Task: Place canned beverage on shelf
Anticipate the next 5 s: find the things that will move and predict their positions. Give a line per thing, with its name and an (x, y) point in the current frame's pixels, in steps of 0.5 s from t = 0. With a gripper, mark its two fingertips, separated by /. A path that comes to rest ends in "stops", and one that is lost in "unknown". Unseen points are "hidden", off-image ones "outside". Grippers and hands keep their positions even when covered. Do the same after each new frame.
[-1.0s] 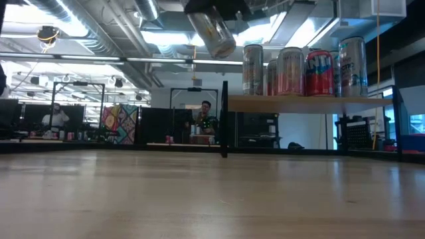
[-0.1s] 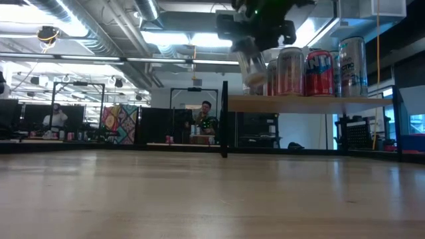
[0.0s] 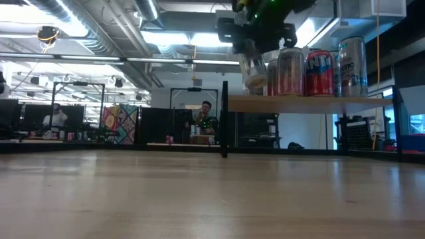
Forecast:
tall silver can: (252, 61) (252, 67) (254, 68) (252, 68) (251, 68) (253, 66) (254, 65) (253, 66) (258, 65) (262, 65) (262, 65)
robot's right gripper: (238, 51)/(253, 52) (240, 61)/(255, 63) (241, 62)/(259, 63) (237, 62)/(255, 64) (236, 63)/(255, 66) (235, 63)/(255, 66) (240, 66)/(260, 67) (237, 60)/(257, 60) (240, 53)/(260, 50) (241, 50)/(260, 45) (245, 45)/(264, 39)

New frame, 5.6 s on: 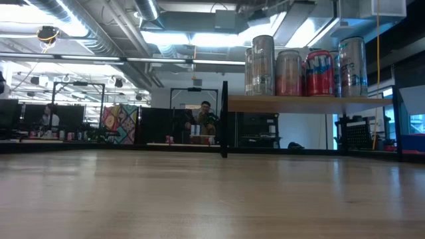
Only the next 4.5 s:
robot's left gripper: outside outside (143, 7)/(142, 2) (150, 13)/(148, 8) (130, 39)/(127, 35) (111, 54)/(107, 50) (109, 62)/(106, 57) stops
robot's right gripper: outside outside/(246, 0) (272, 8)/(272, 12) (316, 19)/(315, 24) (323, 53)/(322, 57) (323, 77)/(322, 80) (325, 91)/(324, 93) stops

